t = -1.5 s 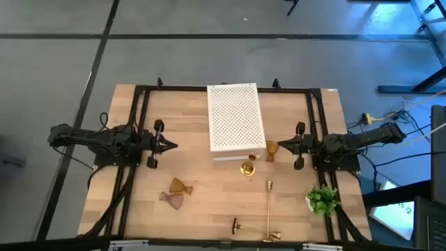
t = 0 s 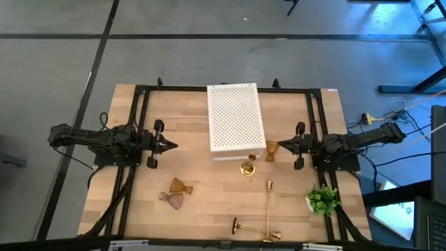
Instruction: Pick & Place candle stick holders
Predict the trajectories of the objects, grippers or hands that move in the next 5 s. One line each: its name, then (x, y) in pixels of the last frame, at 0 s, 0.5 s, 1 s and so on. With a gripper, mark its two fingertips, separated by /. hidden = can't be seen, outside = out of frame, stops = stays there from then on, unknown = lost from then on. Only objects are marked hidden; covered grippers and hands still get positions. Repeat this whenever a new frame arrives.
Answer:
robot's left gripper: (179, 146)/(179, 146) (179, 146)/(179, 146) (178, 142)/(178, 142) (174, 135)/(174, 136) (183, 124)/(183, 124) (189, 100)/(189, 100) (199, 96)/(199, 96) (199, 97)/(199, 97) (196, 85)/(196, 85) stops
robot's right gripper: (278, 143)/(278, 143) (278, 143)/(278, 143) (278, 143)/(278, 143) (278, 143)/(278, 143) (278, 143)/(278, 143) (278, 143)/(278, 143) (278, 143)/(278, 143) (284, 133)/(284, 133) (321, 123)/(321, 123) (309, 118)/(309, 118) (285, 110)/(285, 110)

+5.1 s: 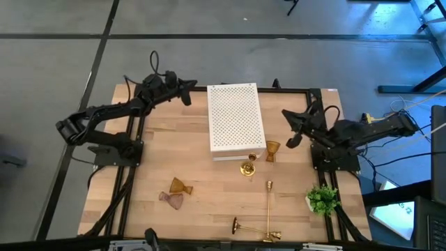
robot's left gripper: (197, 81)/(197, 81) (211, 84)/(211, 84) (201, 81)/(201, 81) (204, 89)/(204, 89) (205, 89)/(205, 89) (205, 88)/(205, 88) (213, 92)/(213, 92) (207, 85)/(207, 85) (211, 94)/(211, 94) (211, 115)/(211, 115) (206, 154)/(206, 154)
robot's right gripper: (282, 111)/(282, 111) (278, 110)/(278, 110) (279, 110)/(279, 110) (281, 107)/(281, 107) (281, 107)/(281, 107) (280, 108)/(280, 108) (279, 109)/(279, 109) (280, 112)/(280, 112) (274, 121)/(274, 121) (273, 119)/(273, 119) (268, 125)/(268, 125)

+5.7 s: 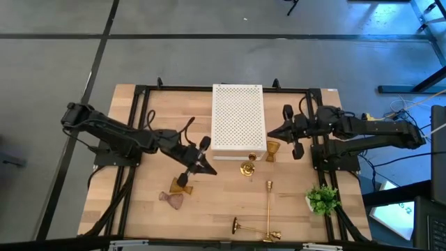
amber glass candle holder: (272, 151) (272, 151) (272, 151) (272, 151) (272, 151) (272, 151) (272, 151) (271, 150) (270, 152) (267, 158) (264, 164)
robot's left gripper: (218, 174)/(218, 174) (223, 164)/(223, 164) (231, 160)/(231, 161) (235, 168)/(235, 169) stops
robot's right gripper: (267, 136)/(267, 136) (269, 149)/(269, 149) (281, 149)/(281, 149) (286, 144)/(288, 140) (279, 149)/(283, 140) (279, 149)/(283, 139) (276, 147)/(279, 138) (274, 152)/(276, 143) (273, 156)/(274, 149) (272, 161)/(272, 155) (268, 165)/(268, 159)

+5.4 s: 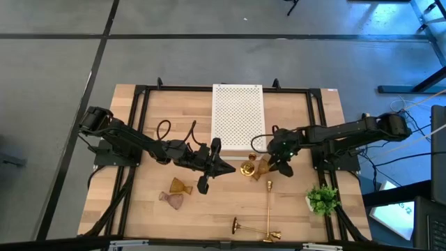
amber glass candle holder: (262, 169) (261, 172) (260, 175) (260, 176) (260, 175) (261, 176) (261, 186) (258, 179) (256, 165) (260, 164) (260, 162)
robot's left gripper: (236, 170)/(236, 170) (235, 171)/(235, 171) (235, 171)/(235, 171) (235, 171)/(235, 171) (235, 171)/(235, 171) (235, 171)/(235, 171) (234, 172)/(234, 173) (228, 178)/(228, 178) (229, 181)/(229, 182) (236, 170)/(237, 176) (244, 166)/(245, 174)
robot's right gripper: (269, 171)/(267, 166) (263, 171)/(264, 166) (265, 179)/(264, 174) (265, 178)/(265, 174) (263, 181)/(263, 177) (262, 181)/(262, 181) (262, 191)/(262, 190) (267, 206)/(267, 205) (257, 169)/(257, 167) (261, 173)/(261, 172) (259, 170)/(259, 169)

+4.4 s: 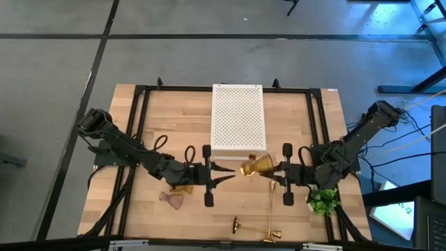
amber glass candle holder: (260, 165) (261, 161) (257, 163) (255, 163) (253, 162) (248, 156) (238, 129) (234, 117) (225, 123) (224, 133) (224, 133)
robot's left gripper: (236, 171)/(236, 174) (241, 167)/(242, 175) (245, 166)/(246, 175) (245, 162)/(246, 169) (246, 165)/(246, 167) (237, 160)/(238, 161) (225, 128)/(226, 130) (230, 111)/(230, 112) (220, 122)/(220, 123) (220, 133)/(220, 134) (220, 131)/(220, 132)
robot's right gripper: (260, 174)/(260, 173) (260, 169)/(260, 168) (258, 172)/(259, 170) (253, 170)/(254, 168) (253, 173)/(254, 168) (257, 186)/(258, 169) (270, 172)/(273, 156) (278, 175)/(278, 159) (278, 176)/(278, 160) (277, 175)/(277, 159) (275, 173)/(276, 158)

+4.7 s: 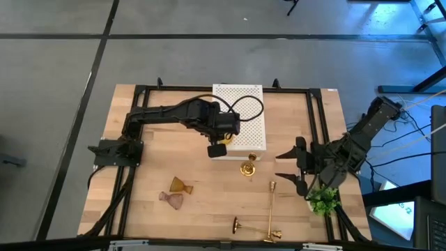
robot's left gripper: (221, 132)/(221, 133) (220, 130)/(220, 131) (222, 130)/(222, 131) (221, 130)/(221, 133) (222, 129)/(222, 132) (224, 127)/(224, 130) (224, 126)/(225, 132) (227, 121)/(229, 129) (243, 162)/(241, 172) (245, 223)/(241, 231) (239, 211)/(237, 219)
robot's right gripper: (275, 174)/(276, 158) (275, 174)/(276, 158) (275, 173)/(276, 158) (275, 173)/(276, 158) (275, 173)/(276, 158) (275, 173)/(276, 158) (274, 173)/(275, 158) (274, 173)/(275, 157) (276, 180)/(275, 164) (276, 181)/(275, 165) (280, 188)/(277, 172)

